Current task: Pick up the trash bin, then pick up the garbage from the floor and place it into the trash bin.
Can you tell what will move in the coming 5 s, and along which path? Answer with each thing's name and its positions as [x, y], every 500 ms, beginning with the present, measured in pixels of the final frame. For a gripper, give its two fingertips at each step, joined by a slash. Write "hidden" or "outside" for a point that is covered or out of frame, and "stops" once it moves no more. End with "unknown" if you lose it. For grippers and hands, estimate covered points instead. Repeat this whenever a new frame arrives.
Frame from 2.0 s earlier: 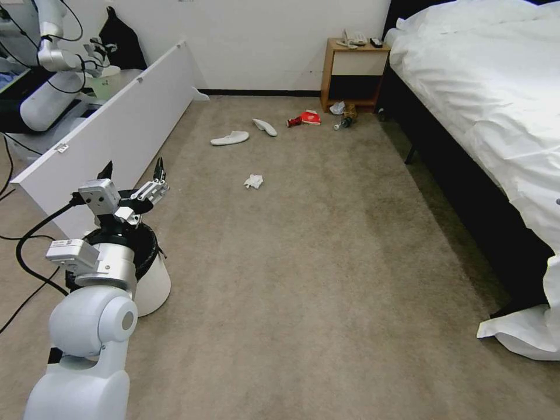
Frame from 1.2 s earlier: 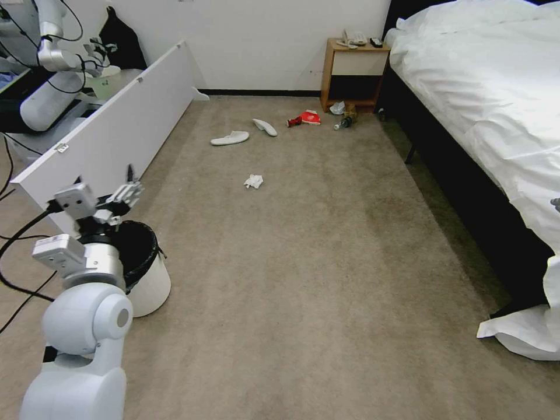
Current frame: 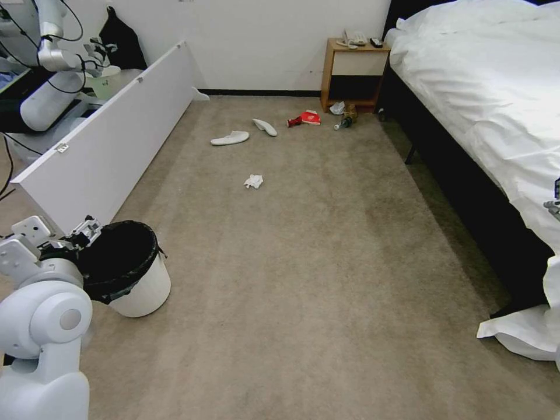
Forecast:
robot's left gripper: [40, 242]/[90, 217] [56, 250]/[101, 225] [56, 254]/[101, 229] [49, 259]/[93, 234] [52, 264]/[94, 239] [46, 267]/[88, 242] [51, 271]/[90, 247] [56, 283]/[93, 259] [59, 288]/[95, 264] [72, 286]/[96, 270] [81, 281]/[86, 278]
robot's right gripper: outside outside outside outside outside outside outside/[558, 172] outside/[555, 174] outside/[551, 176] stops

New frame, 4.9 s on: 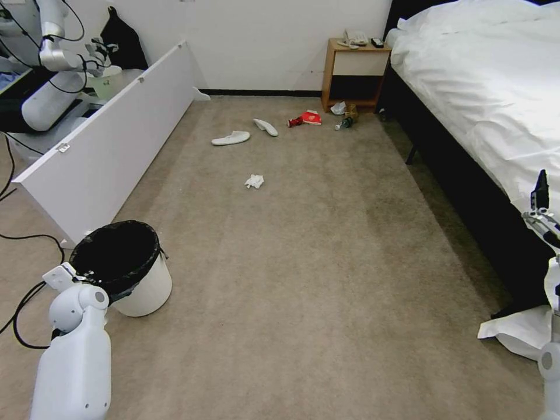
white trash bin with black liner: [123, 268] [127, 266] [142, 241] [156, 215] [173, 194] [195, 186] [212, 178] stops
robot's left gripper: [79, 282]/[87, 276] [85, 277]/[87, 276] [94, 247]/[96, 246] [108, 206]/[110, 205] [122, 187]/[123, 186] [153, 180]/[154, 179] [160, 174]/[162, 173] [164, 168]/[165, 168] stops
robot's right gripper: outside/[547, 176] outside/[549, 174] outside/[552, 174] outside/[553, 175] outside outside/[552, 188] outside/[539, 191] stops

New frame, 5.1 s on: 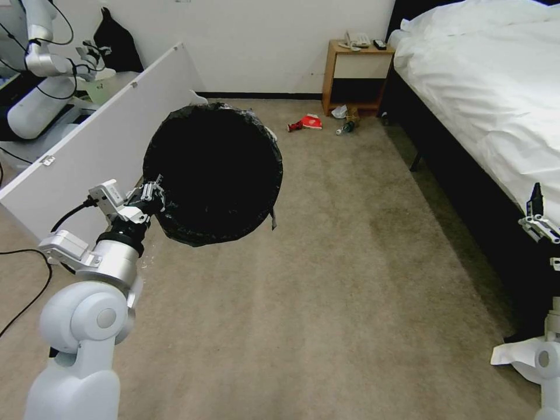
white trash bin with black liner: [213, 174] [212, 174] [212, 173] [213, 174] [213, 174] [212, 177] [212, 192] [212, 200] stops
crumpled white tissue: hidden hidden hidden hidden [251, 230] [250, 247] [249, 272] [248, 300] [247, 331] [246, 343] [246, 342]
robot's left gripper: [161, 168]/[162, 168] [160, 168]/[162, 167] [160, 168]/[162, 167] [160, 168]/[162, 167] [161, 168]/[162, 167] [161, 168]/[162, 167] [162, 189]/[164, 189] [164, 199]/[166, 198] stops

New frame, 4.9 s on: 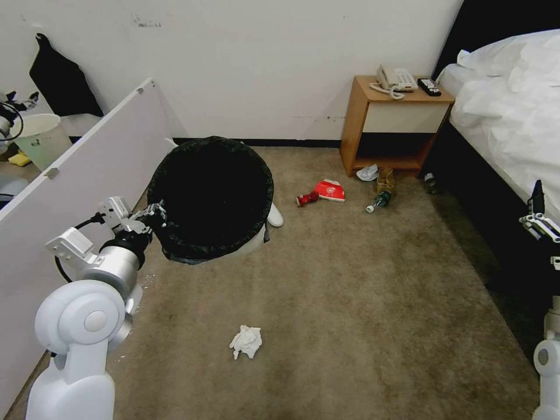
white trash bin with black liner: [211, 200] [209, 198] [206, 194] [205, 192] [206, 192] [207, 192] [210, 194] [216, 201] [219, 204] [223, 203] [224, 205]
crumpled white tissue: [246, 341] [246, 349] [246, 371] [249, 369] [262, 365] [275, 363] [282, 362] stops
robot's left gripper: [162, 197]/[164, 196] [161, 195]/[162, 194] [157, 192]/[158, 191] [158, 190]/[159, 190] [159, 190]/[160, 189] [158, 189]/[159, 188] [162, 189]/[163, 188] [168, 198]/[169, 198] [169, 200]/[171, 199] [176, 199]/[178, 199] [180, 202]/[181, 201]
robot's right gripper: outside/[543, 185] outside/[544, 185] outside/[541, 187] outside/[540, 187] outside/[539, 187] outside/[539, 188] outside/[532, 190] [531, 190]/[474, 195] [422, 234]/[387, 240] [379, 269]/[359, 296] [345, 287]/[336, 321]

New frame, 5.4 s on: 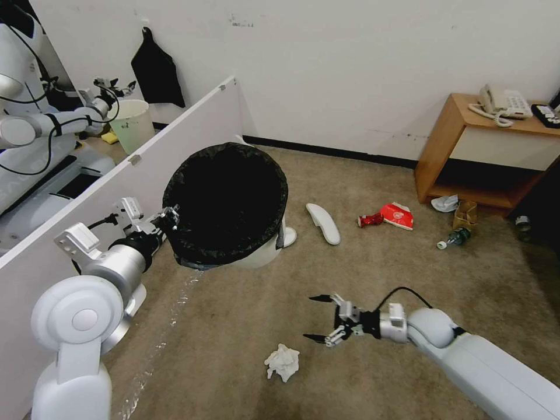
robot's right gripper: [307, 298]/[302, 334] [285, 297]/[282, 333] [287, 319]/[288, 355] [290, 335]/[294, 371] [303, 331]/[304, 365] [302, 327]/[303, 359] [291, 328]/[291, 361] [283, 333]/[283, 366] [284, 338]/[285, 372] [288, 340]/[288, 373] [290, 340]/[289, 374]

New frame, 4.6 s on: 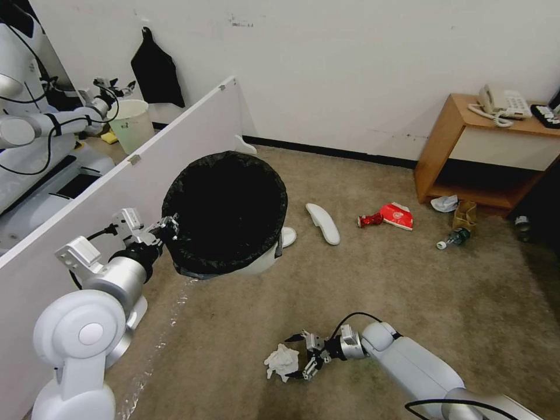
white trash bin with black liner: [225, 215] [225, 216] [226, 217] [226, 218] [226, 217] [225, 216] [223, 215] [220, 215] [224, 215] [233, 221] [253, 232]
crumpled white tissue: [282, 362] [282, 362] [282, 362] [282, 363] [282, 364] [282, 365] [281, 360] [319, 323] [379, 268] [416, 197] [403, 144]
robot's left gripper: [177, 211]/[179, 210] [177, 212]/[179, 211] [178, 212]/[180, 211] [178, 213]/[179, 212] [177, 212]/[178, 211] [175, 211]/[177, 210] [173, 210]/[175, 209] [170, 210]/[172, 209] [177, 209]/[179, 208] [184, 212]/[186, 211] [218, 224]/[219, 224]
robot's right gripper: [288, 340]/[289, 374] [290, 340]/[289, 373] [289, 340]/[288, 372] [287, 341]/[286, 373] [287, 348]/[286, 367] [289, 354]/[289, 357] [287, 347]/[287, 347] [328, 312]/[328, 312] [400, 265]/[400, 265] [446, 169]/[446, 170] [421, 142]/[420, 142]

